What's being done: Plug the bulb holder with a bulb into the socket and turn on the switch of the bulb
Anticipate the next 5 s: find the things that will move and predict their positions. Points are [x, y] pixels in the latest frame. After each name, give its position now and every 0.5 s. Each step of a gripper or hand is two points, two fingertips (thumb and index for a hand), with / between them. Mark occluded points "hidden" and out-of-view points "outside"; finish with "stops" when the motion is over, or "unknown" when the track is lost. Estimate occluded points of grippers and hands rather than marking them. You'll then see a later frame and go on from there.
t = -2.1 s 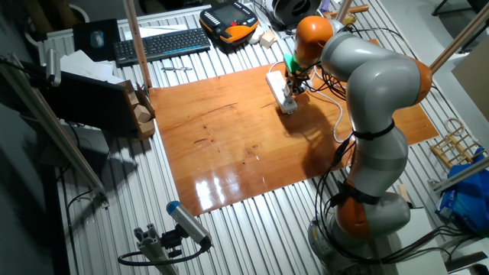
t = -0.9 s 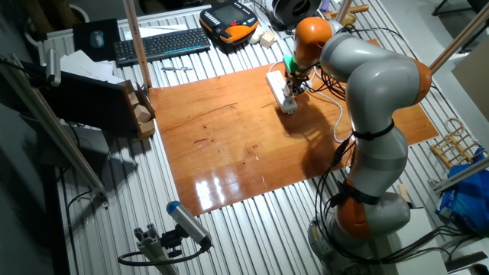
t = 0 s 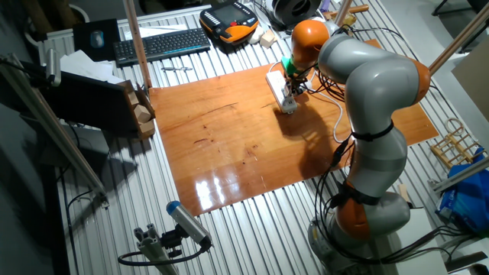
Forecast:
gripper: [286, 88]/[290, 95] [286, 88]/[290, 96] [286, 89]/[289, 96] [286, 89]/[289, 97] [286, 90]/[289, 97] [285, 90]/[289, 98] [285, 89]/[289, 99] [285, 84]/[292, 100] [283, 82]/[291, 98] [278, 81]/[287, 98] [278, 89]/[284, 98]

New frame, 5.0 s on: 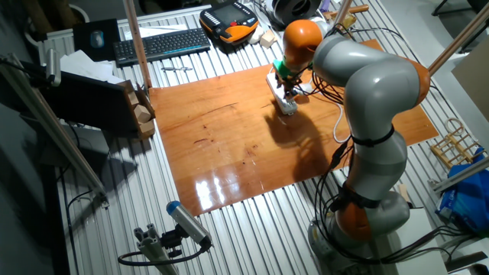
gripper: [278, 89]/[284, 98] [280, 94]/[281, 98] [280, 97]/[280, 97] [280, 97]/[280, 97] [279, 97]/[279, 97] [279, 97]/[279, 97] [279, 97]/[279, 97] [279, 98]/[279, 98] [278, 99]/[278, 99] [279, 99]/[279, 99] [280, 94]/[280, 94]

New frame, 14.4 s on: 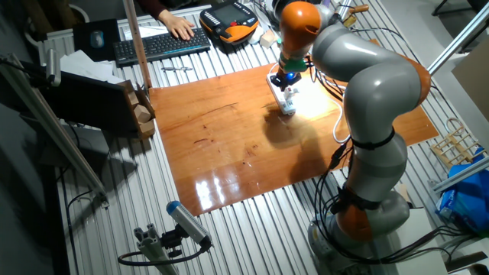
gripper: [281, 90]/[281, 90] [281, 90]/[281, 90] [290, 88]/[290, 88] [294, 87]/[294, 87] [294, 86]/[294, 86] [294, 86]/[294, 86] [294, 87]/[294, 87] [295, 87]/[295, 87] [299, 92]/[299, 92] stops

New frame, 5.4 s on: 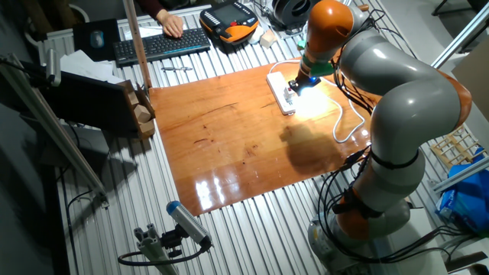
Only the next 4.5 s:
human hand: [170, 34]/[176, 37] [182, 34]/[188, 35] stops

